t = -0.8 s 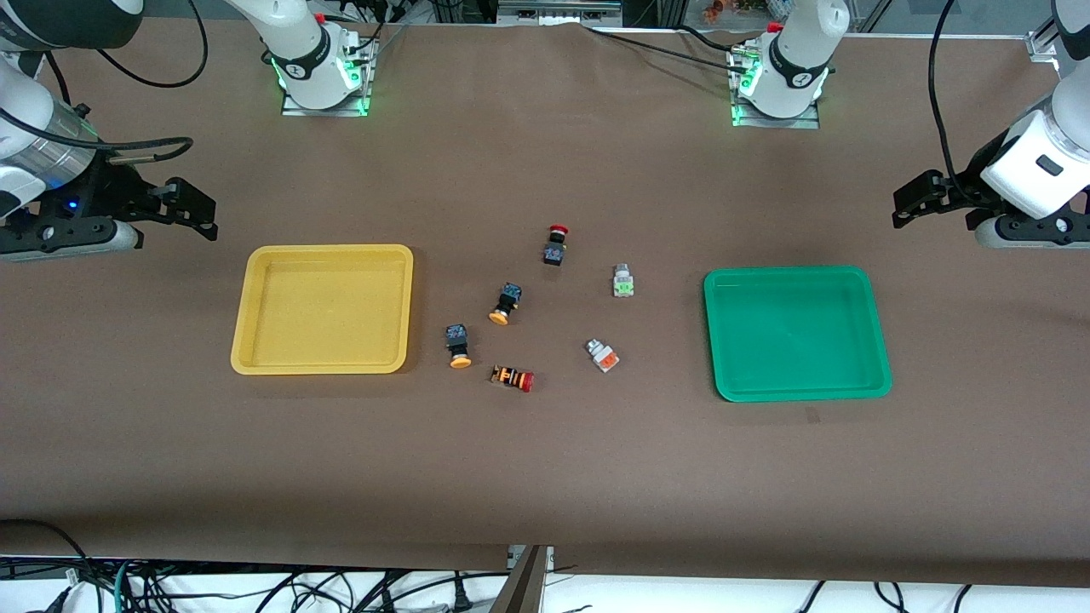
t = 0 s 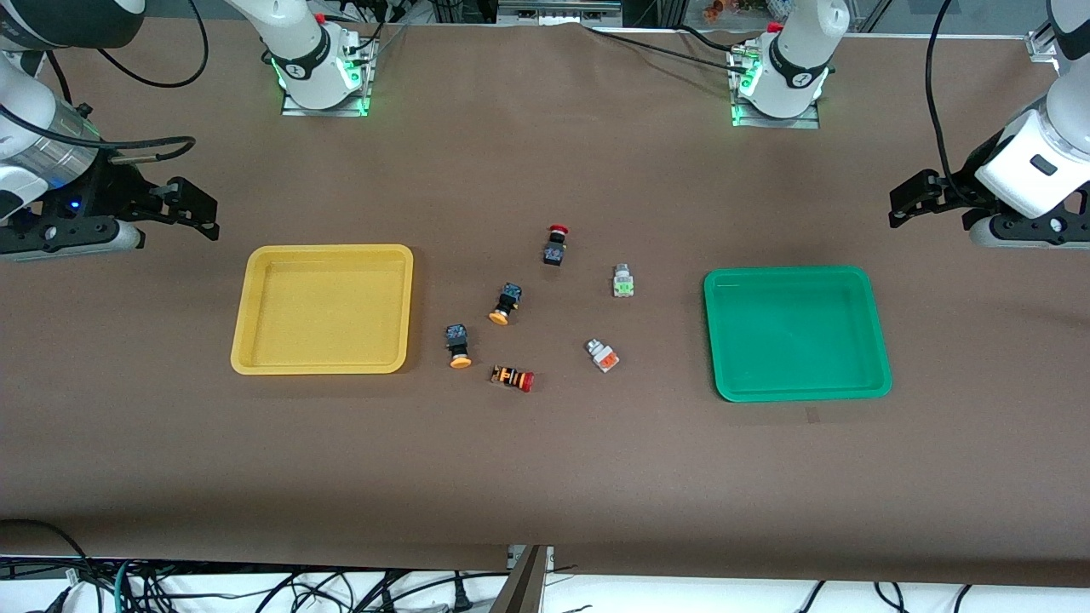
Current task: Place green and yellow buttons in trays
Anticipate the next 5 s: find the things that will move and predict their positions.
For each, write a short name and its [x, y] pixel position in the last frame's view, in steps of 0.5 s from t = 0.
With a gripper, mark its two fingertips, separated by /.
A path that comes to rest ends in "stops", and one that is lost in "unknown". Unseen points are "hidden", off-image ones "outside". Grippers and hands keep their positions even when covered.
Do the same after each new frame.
white button with green end: [623, 281] [623, 281] [623, 281] hidden hidden hidden hidden hidden hidden [744, 324] [744, 324]
black button with yellow cap: [458, 346] [458, 346] [458, 346] [458, 346] [458, 346] [458, 346] hidden hidden hidden [322, 317] hidden
robot's left gripper: [891, 223]/[959, 224] [878, 224]/[945, 227] [784, 249]/[846, 251] [649, 286]/[700, 288] [602, 282]/[646, 290] [604, 280]/[627, 284] [672, 299]/[693, 304] [745, 321]/[764, 328] [725, 329]/[767, 346] [639, 357]/[687, 351] [578, 368]/[614, 345]
robot's right gripper: [147, 244]/[214, 236] [147, 244]/[214, 236] [147, 244]/[215, 236] [222, 274]/[282, 262] [295, 307]/[348, 294] [416, 330]/[462, 326] [436, 341]/[476, 338] [446, 341]/[465, 339] [386, 342]/[407, 339] [309, 318]/[330, 313] [302, 312]/[341, 305]

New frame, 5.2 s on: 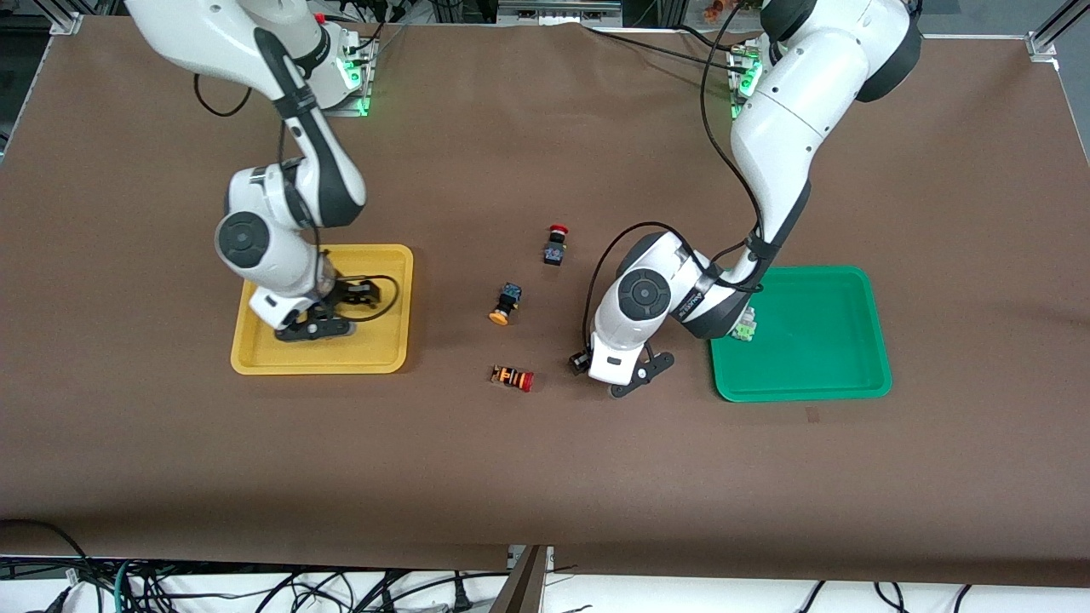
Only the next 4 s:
black button with yellow cap: [504, 305] [504, 305] [504, 305] [504, 305] [443, 303] [372, 310] [359, 312] stops
robot's left gripper: [580, 367]/[611, 348] [606, 367]/[622, 357] [693, 352]/[714, 348] [794, 365]/[817, 368] [804, 367]/[830, 374] [795, 365]/[845, 378] [833, 311]/[897, 323] [894, 226]/[968, 229] [906, 210]/[979, 216]
robot's right gripper: [334, 309]/[372, 305] [441, 285]/[477, 294] [481, 300]/[515, 311] [495, 311]/[513, 317] [442, 315]/[458, 318] [358, 314]/[376, 314] [342, 311]/[385, 312] [322, 303]/[373, 303] [231, 266]/[290, 265]

